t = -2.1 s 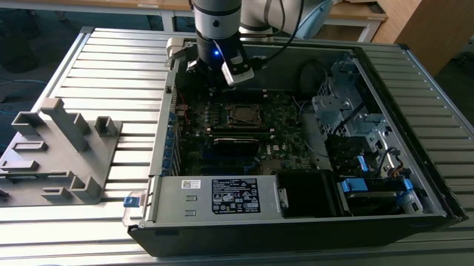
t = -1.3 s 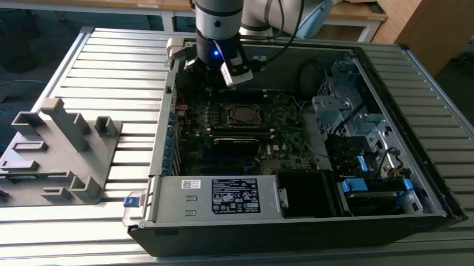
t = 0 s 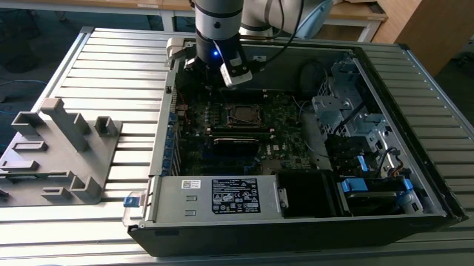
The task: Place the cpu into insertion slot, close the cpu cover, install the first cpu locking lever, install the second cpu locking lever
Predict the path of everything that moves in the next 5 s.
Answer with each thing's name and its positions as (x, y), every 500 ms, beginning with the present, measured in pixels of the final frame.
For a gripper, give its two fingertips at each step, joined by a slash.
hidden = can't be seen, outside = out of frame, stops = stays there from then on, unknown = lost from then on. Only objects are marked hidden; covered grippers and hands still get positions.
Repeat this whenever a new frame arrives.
metal cpu locking lever: (222, 96) (223, 96) (223, 95) (223, 95) (223, 95) (224, 95) (226, 94) (228, 94) (233, 94) (241, 98) (241, 98)
gripper: (218, 97)/(218, 97) (215, 97)/(215, 97) (214, 94)/(213, 94) (214, 89)/(213, 89) (214, 89)/(213, 89) (216, 89)/(216, 89) (220, 89)/(220, 89) (225, 89)/(224, 89) (228, 89)/(228, 89) stops

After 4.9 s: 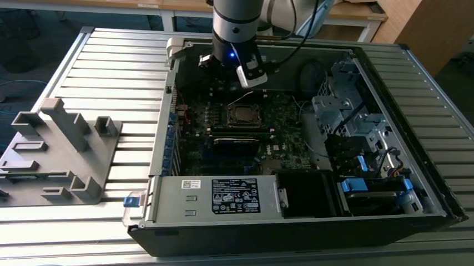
gripper: (229, 90)/(229, 90) (229, 91)/(229, 91) (231, 91)/(230, 91) (232, 91)/(232, 91) (234, 90)/(234, 90) (237, 90)/(237, 90) (239, 91)/(238, 91) stops

